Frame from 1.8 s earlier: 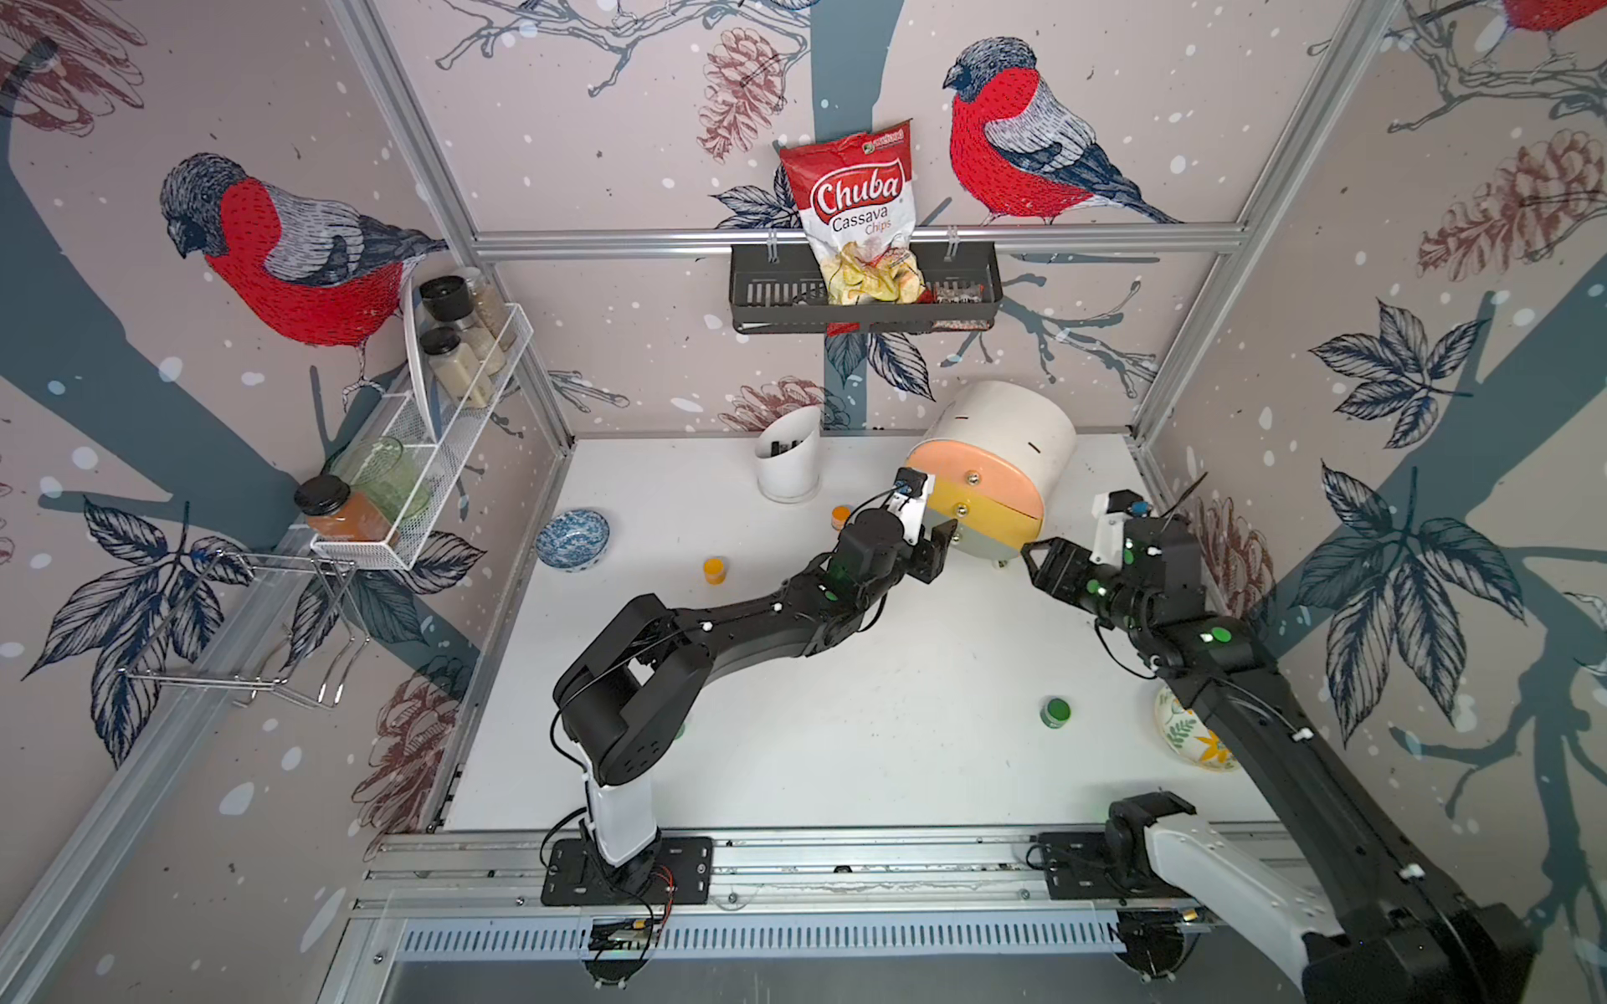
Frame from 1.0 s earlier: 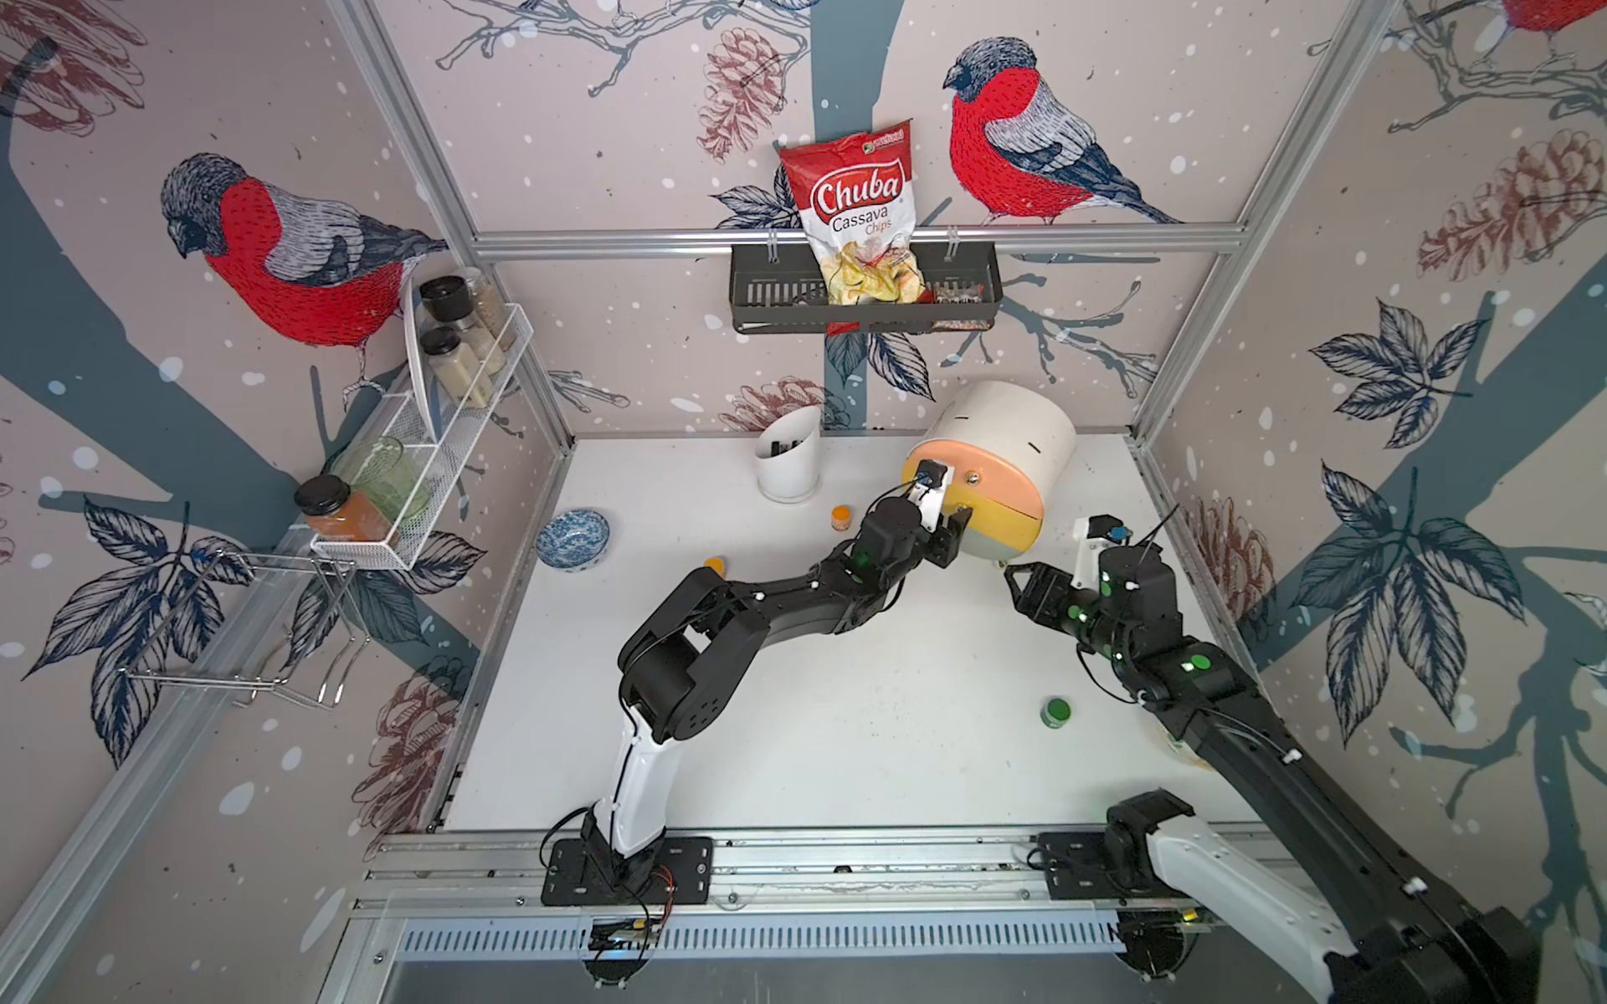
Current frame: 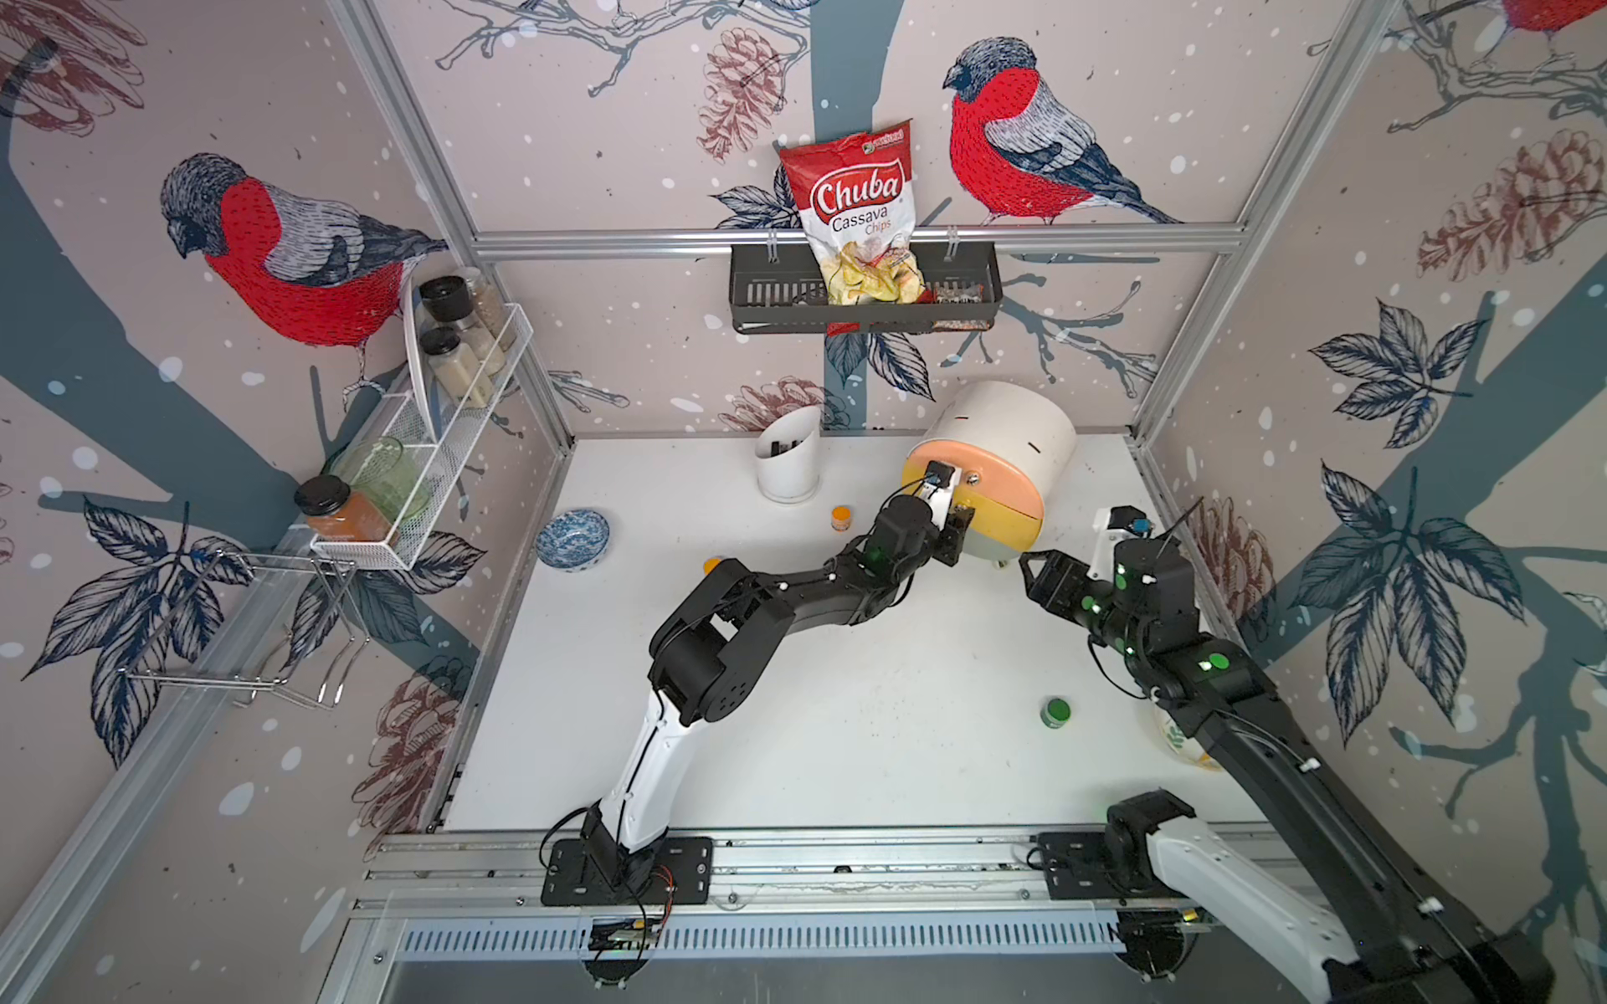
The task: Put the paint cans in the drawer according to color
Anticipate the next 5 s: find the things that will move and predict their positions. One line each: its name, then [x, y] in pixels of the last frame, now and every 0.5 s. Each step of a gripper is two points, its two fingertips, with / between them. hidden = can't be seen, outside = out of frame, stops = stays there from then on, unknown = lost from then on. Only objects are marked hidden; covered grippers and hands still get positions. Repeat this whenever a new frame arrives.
yellow drawer: [982, 494] [982, 494] [977, 499] [967, 510] [958, 521] [952, 529] stops
robot's left gripper: [951, 502]/[973, 511] [954, 504]/[971, 512] [956, 509]/[967, 514] [943, 523]/[954, 528] [929, 539]/[941, 544] [928, 562]/[939, 567] [923, 568]/[934, 574] [923, 557]/[934, 563] [916, 545]/[941, 558] [823, 509]/[854, 513] [685, 549]/[715, 535]
robot's right gripper: [1023, 557]/[1057, 573] [1023, 555]/[1057, 571] [1025, 556]/[1059, 572] [1026, 555]/[1060, 572] [1027, 554]/[1061, 571] [1027, 553]/[1061, 570] [1029, 554]/[1063, 571] [1028, 554]/[1062, 571] [1028, 548]/[1062, 565] [988, 517]/[1023, 528] [881, 532]/[921, 534]

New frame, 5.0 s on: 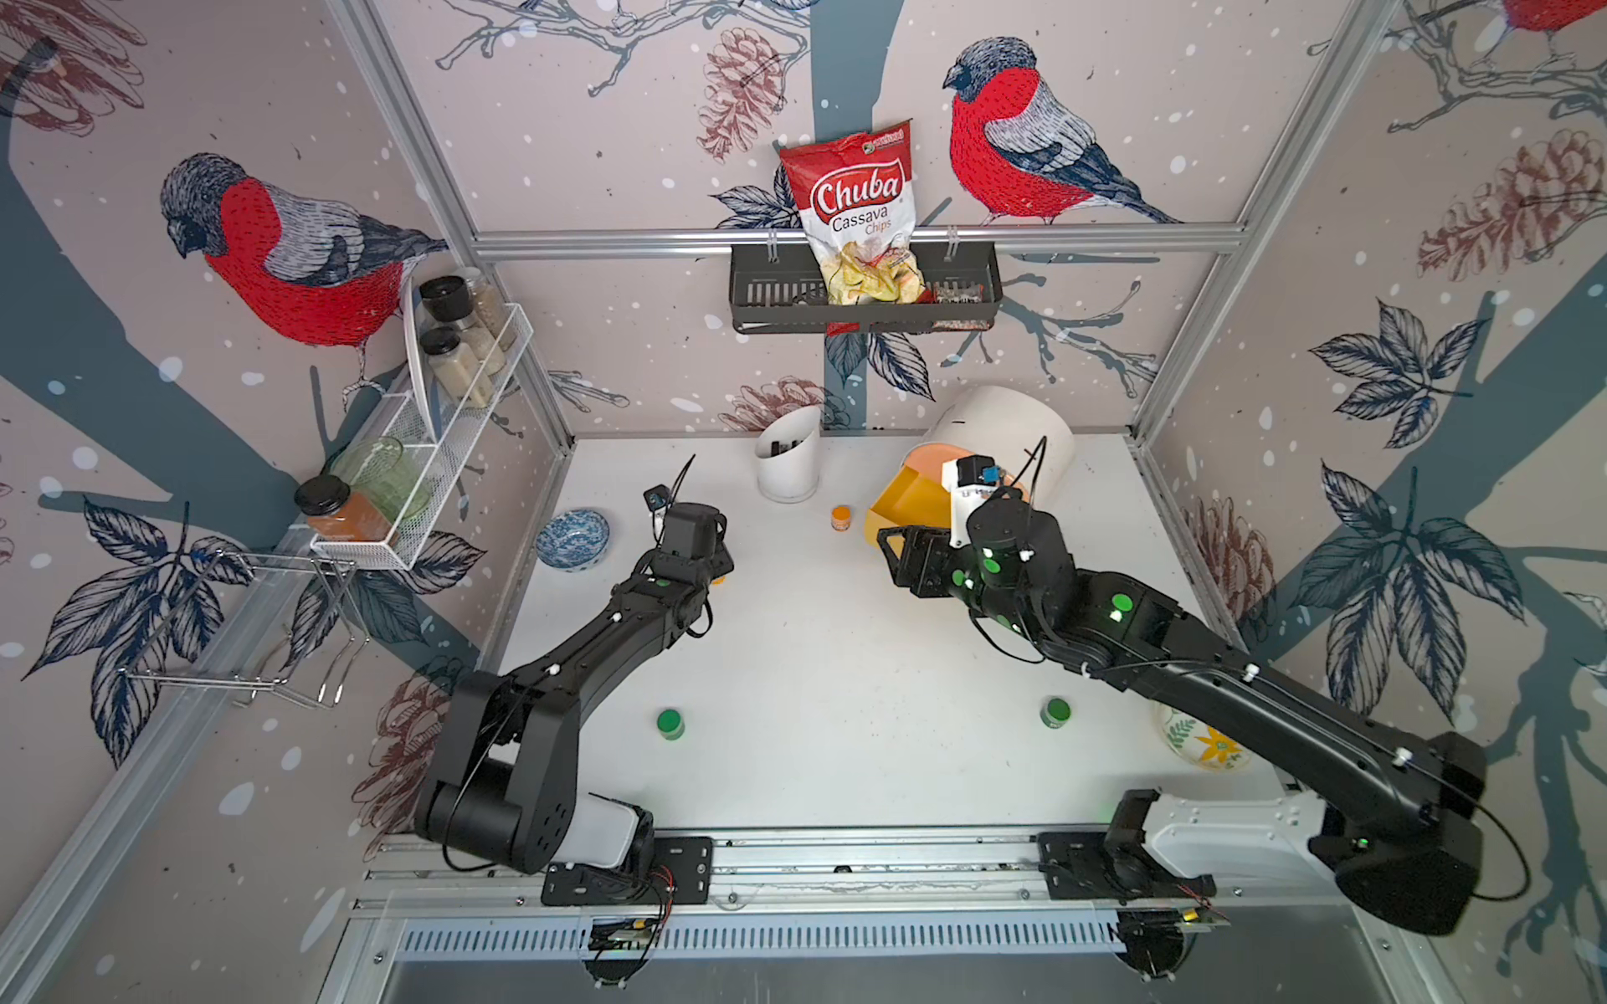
orange paint can: [713, 570] [713, 570] hidden hidden hidden hidden hidden hidden hidden hidden [919, 517]
robot's left gripper: [682, 553]/[712, 539] [693, 566]/[723, 554] [728, 576]/[746, 571] [799, 609]/[817, 608] [847, 587]/[867, 590] [887, 501]/[909, 506] [915, 492]/[934, 498] [908, 504]/[927, 510] [909, 500]/[930, 507] [909, 481]/[938, 490] [825, 461]/[859, 465]
robot's right gripper: [880, 534]/[920, 536] [877, 542]/[917, 544] [881, 542]/[922, 545] [906, 541]/[947, 547] [946, 532]/[986, 541] [974, 529]/[1013, 541] [988, 535]/[1027, 547] stops

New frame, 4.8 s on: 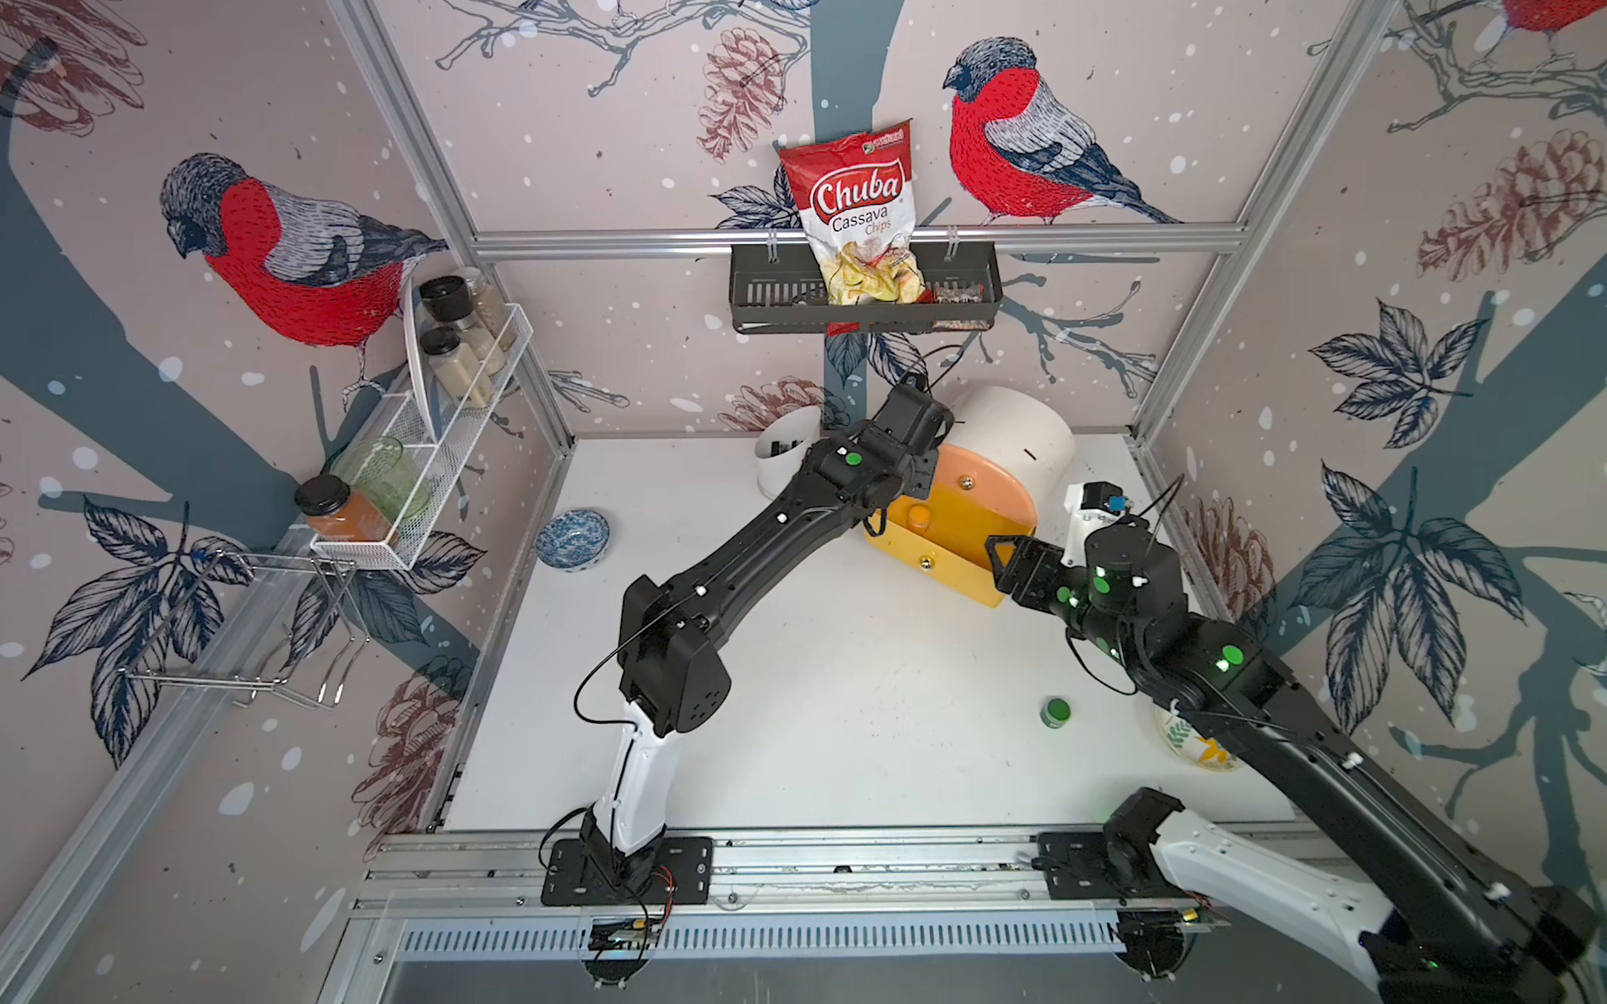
robot's left gripper: [884, 452]/[918, 461] [792, 493]/[824, 494] [809, 506]/[838, 507] [819, 505]/[849, 506] [825, 508]/[852, 509] [824, 519]/[841, 520] [834, 583]/[852, 585] [845, 611]/[883, 620] [758, 578]/[797, 575] [733, 574]/[772, 570] [740, 576]/[780, 574]
robot's right gripper: [990, 540]/[1029, 552] [991, 539]/[1030, 552] [992, 538]/[1031, 551] [993, 537]/[1032, 550] [994, 537]/[1033, 551] [994, 538]/[1034, 552] [990, 550]/[1028, 563] [946, 593]/[984, 600] [899, 623]/[940, 626] [846, 624]/[890, 627] [831, 631]/[875, 632]

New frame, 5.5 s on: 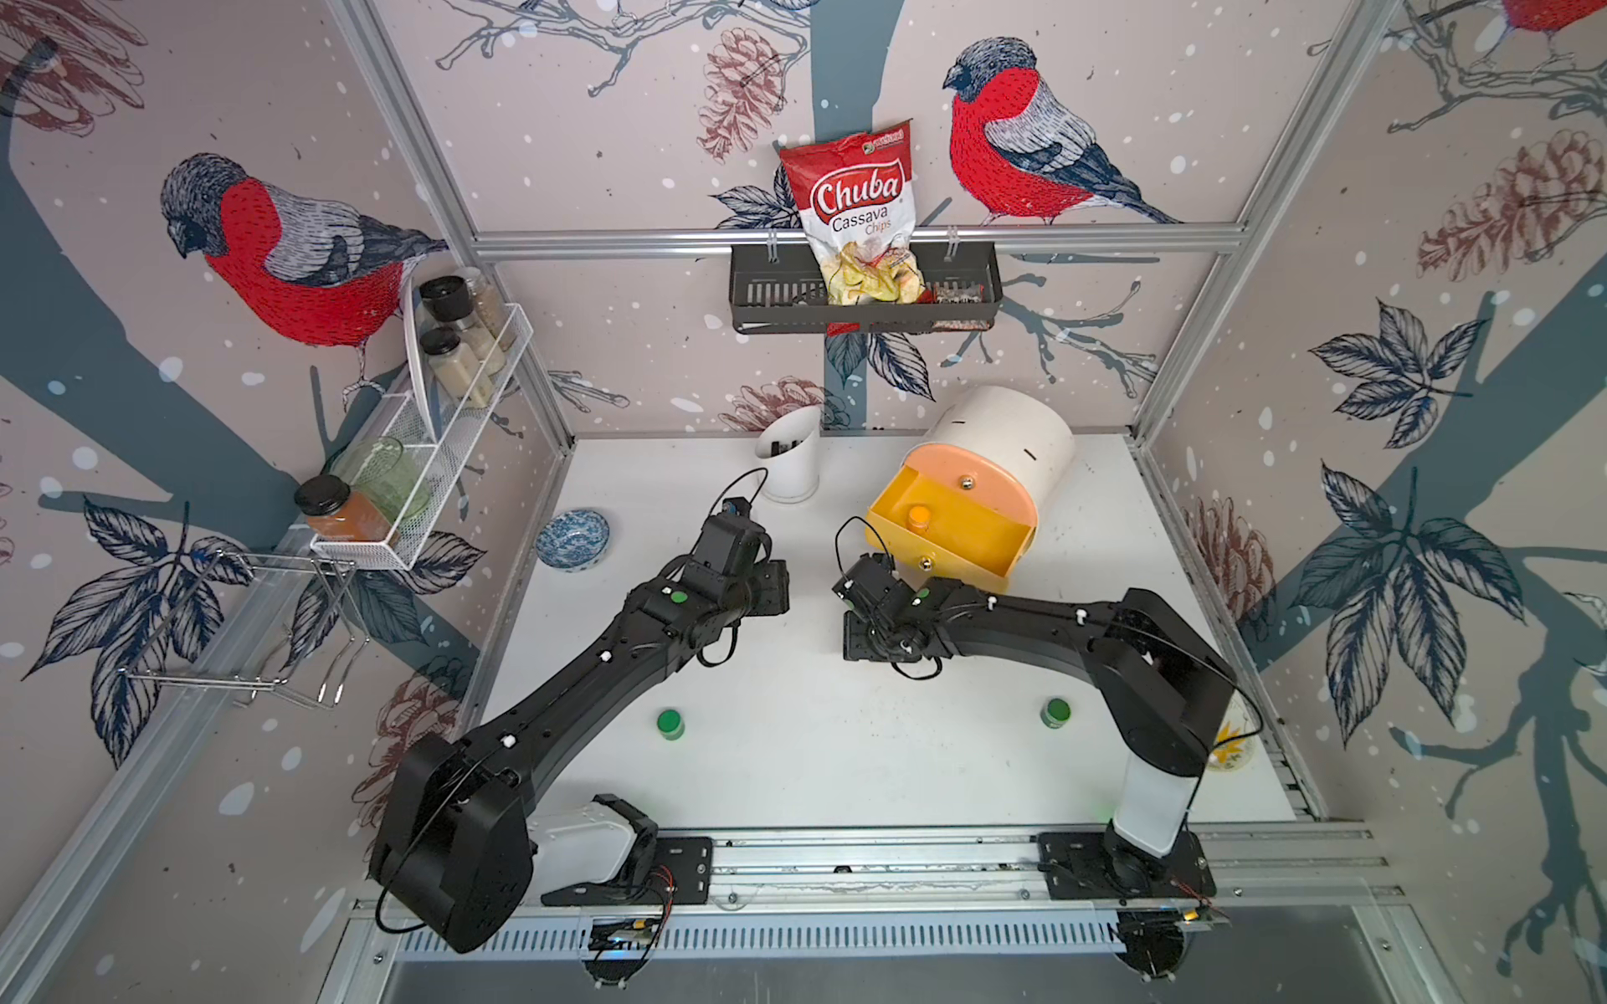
robot's left gripper: [746, 579]/[786, 578] [746, 579]/[786, 578] [746, 579]/[786, 577] [746, 577]/[786, 576] [750, 575]/[790, 574] [778, 571]/[816, 573] [832, 564]/[873, 578] [853, 559]/[894, 575] [883, 558]/[917, 575] [906, 554]/[930, 567] [905, 550]/[926, 560]
robot's right gripper: [848, 640]/[884, 642] [853, 640]/[878, 641] [841, 608]/[862, 607] [896, 525]/[919, 525] [957, 526]/[980, 528] [966, 526]/[987, 529] [955, 515]/[979, 518] [951, 512]/[984, 516] [998, 454]/[1035, 462] [999, 414]/[1033, 421] [990, 410]/[1024, 415]

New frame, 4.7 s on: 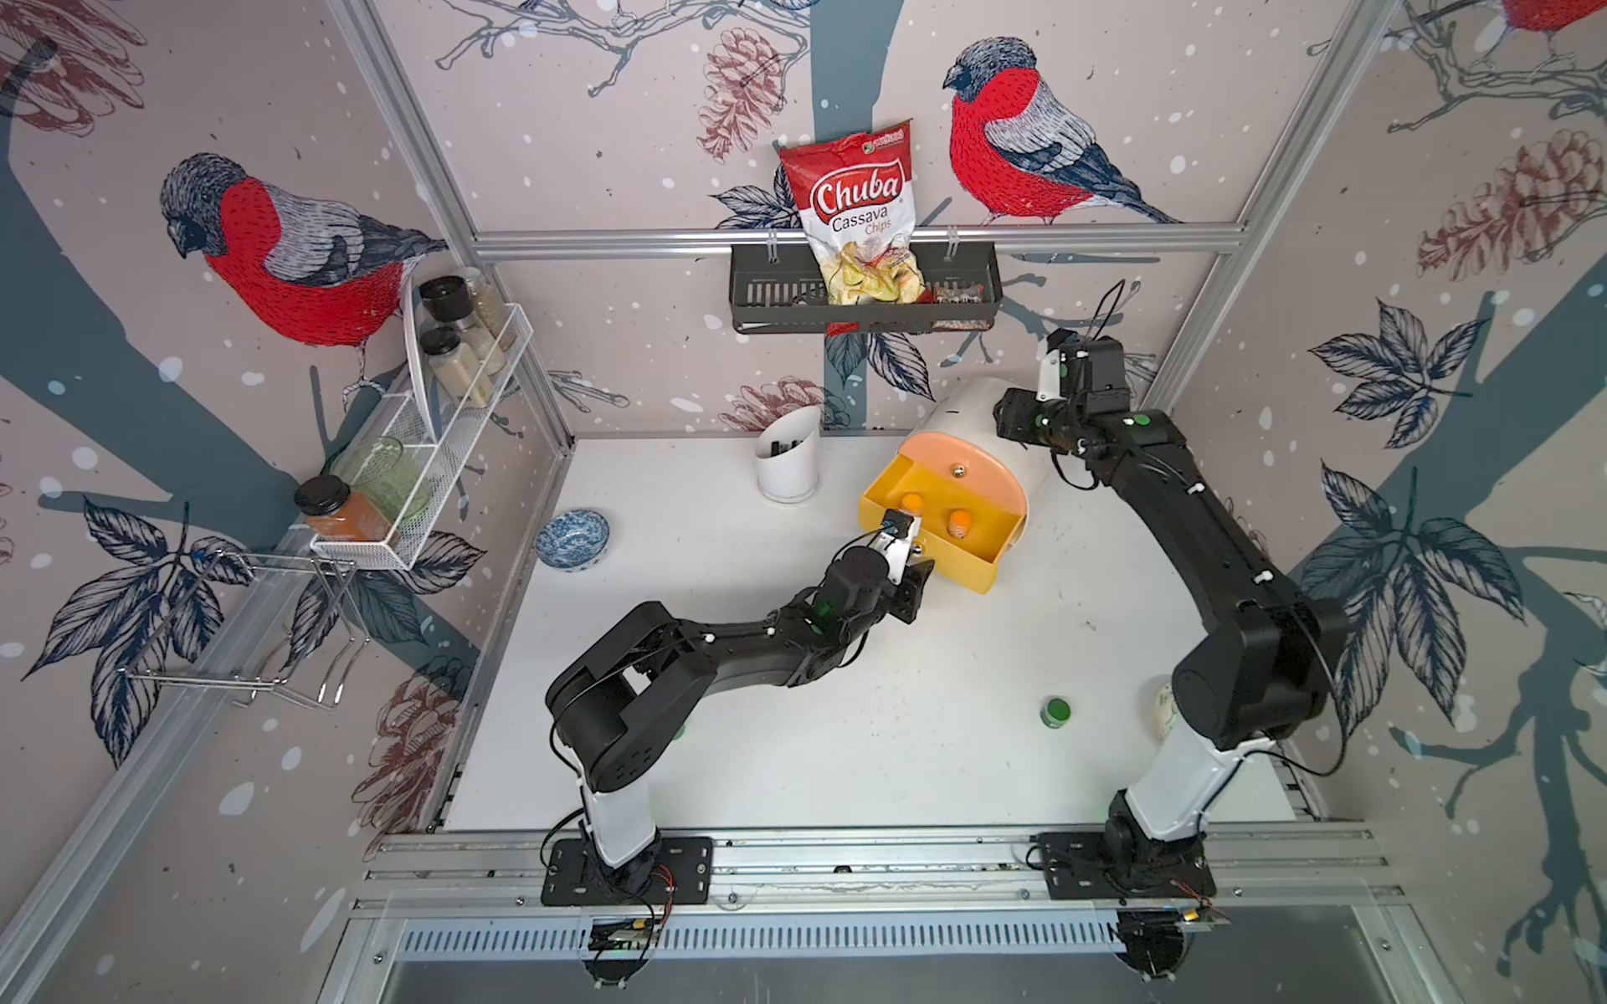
yellow drawer: [944, 520] [944, 520] [945, 519] [950, 513] [956, 503] [959, 498] [965, 493] [971, 485] stops
orange paint can: [959, 522] [959, 522] [960, 521] [963, 512] [971, 501] [976, 495] [979, 489] hidden hidden hidden hidden
robot's left gripper: [910, 552]/[931, 563] [906, 549]/[924, 557] [912, 540]/[926, 547] [918, 532]/[930, 538] [925, 517]/[936, 523] [936, 517]/[947, 523] [941, 501]/[953, 507] [954, 489]/[965, 495] [956, 479]/[973, 488] [943, 484]/[968, 497] [931, 508]/[956, 519]
robot's right gripper: [995, 409]/[1029, 415] [988, 412]/[1021, 416] [982, 417]/[1015, 420] [980, 416]/[1013, 419] [976, 417]/[1009, 419] [975, 415]/[1007, 417] [975, 414]/[1007, 417] [974, 415]/[1006, 417] [970, 415]/[1003, 417] [976, 415]/[1010, 418] [1001, 452]/[1042, 457]

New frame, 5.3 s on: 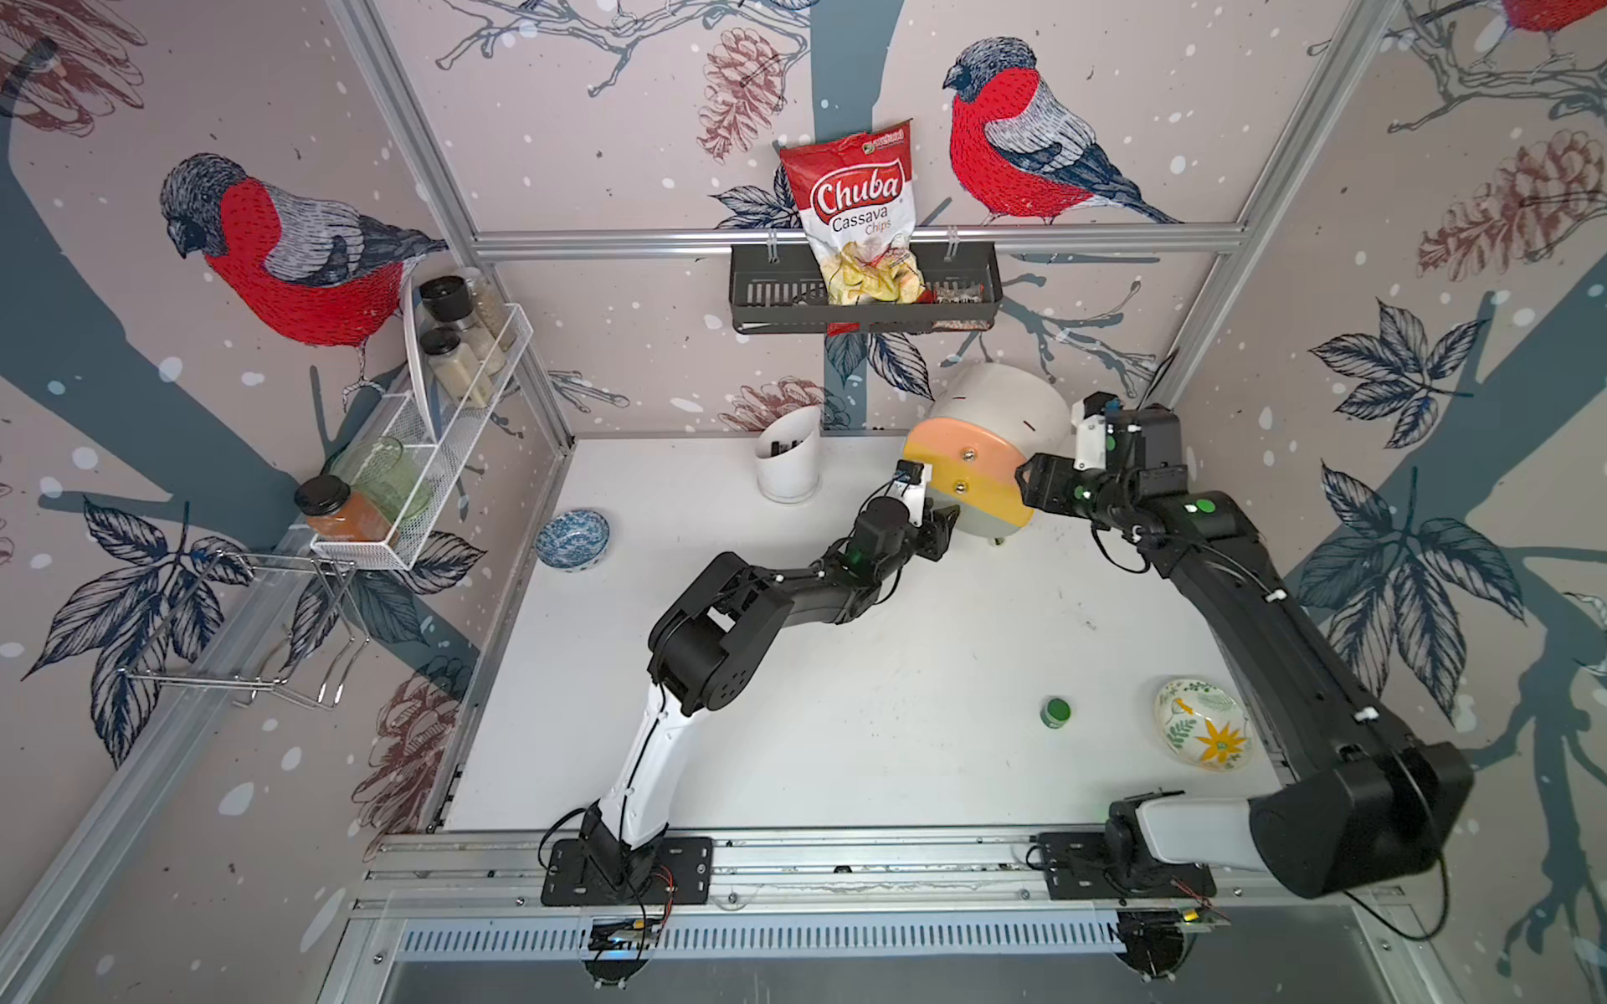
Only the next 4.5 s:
robot's left gripper: [933, 501]/[958, 508] [933, 518]/[952, 520] [943, 517]/[959, 518] [947, 515]/[963, 516] [947, 520]/[963, 520] [949, 518]/[965, 518] [952, 518]/[962, 518] [944, 530]/[953, 531] [934, 549]/[943, 550] [928, 557]/[937, 557]

